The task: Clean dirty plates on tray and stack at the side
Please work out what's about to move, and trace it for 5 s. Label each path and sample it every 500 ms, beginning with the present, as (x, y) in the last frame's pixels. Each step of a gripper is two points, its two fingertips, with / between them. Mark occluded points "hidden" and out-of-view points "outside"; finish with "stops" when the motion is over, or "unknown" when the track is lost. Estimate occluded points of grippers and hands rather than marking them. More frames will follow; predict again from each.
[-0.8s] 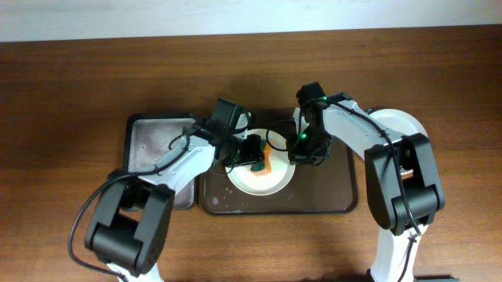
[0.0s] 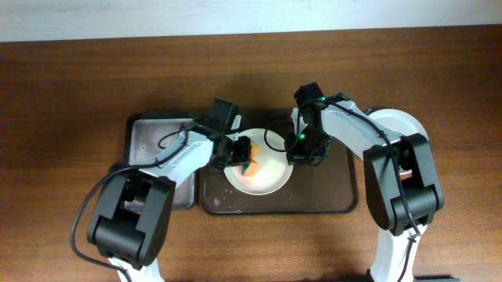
white plate: (259, 161) (259, 161) (260, 161) (260, 161) (263, 158) (281, 145) (294, 128) (294, 120) (297, 119) (304, 117) (318, 108)
green and orange sponge: (249, 160) (251, 159) (232, 155) (204, 150) (183, 156) (174, 161) (174, 159) (174, 157) stops
robot's left gripper: (246, 159)/(246, 159) (253, 156)/(253, 156) (246, 160)/(246, 160) (219, 147)/(219, 147) (177, 147)/(177, 147) (169, 159)/(170, 159) (161, 158)/(181, 154) (166, 149)/(181, 146) (163, 153)/(184, 149) (169, 163)/(176, 162) (151, 162)/(181, 157)
robot's right gripper: (290, 164)/(291, 164) (290, 164)/(291, 164) (290, 164)/(291, 164) (291, 164)/(294, 164) (291, 158)/(291, 158) (317, 138)/(317, 138) (329, 121)/(329, 121) (325, 116)/(326, 116) (328, 115)/(328, 115) (331, 117)/(332, 117) (347, 110)/(347, 110)

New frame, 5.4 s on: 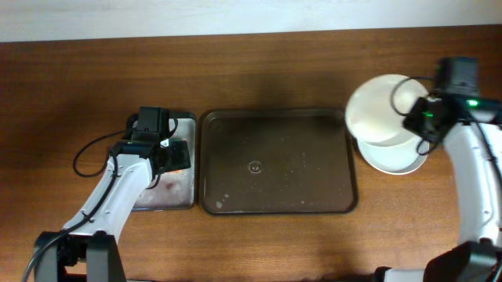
white plate: (384, 110) (389, 127) (393, 140) stops
robot's left gripper: (150, 163)/(183, 158) (149, 163)/(184, 157) (146, 179)/(185, 172) (123, 196)/(166, 186) (119, 201)/(163, 191) (119, 201)/(163, 192) (119, 201)/(163, 192) (119, 201)/(163, 192) (125, 182)/(167, 178) (134, 177)/(177, 180) (134, 177)/(177, 180)
robot's right gripper: (425, 128)/(425, 128) (409, 134)/(430, 152) (334, 154)/(369, 161) (351, 169)/(392, 167) (361, 175)/(406, 172) (364, 167)/(410, 159) (345, 173)/(385, 167) stops

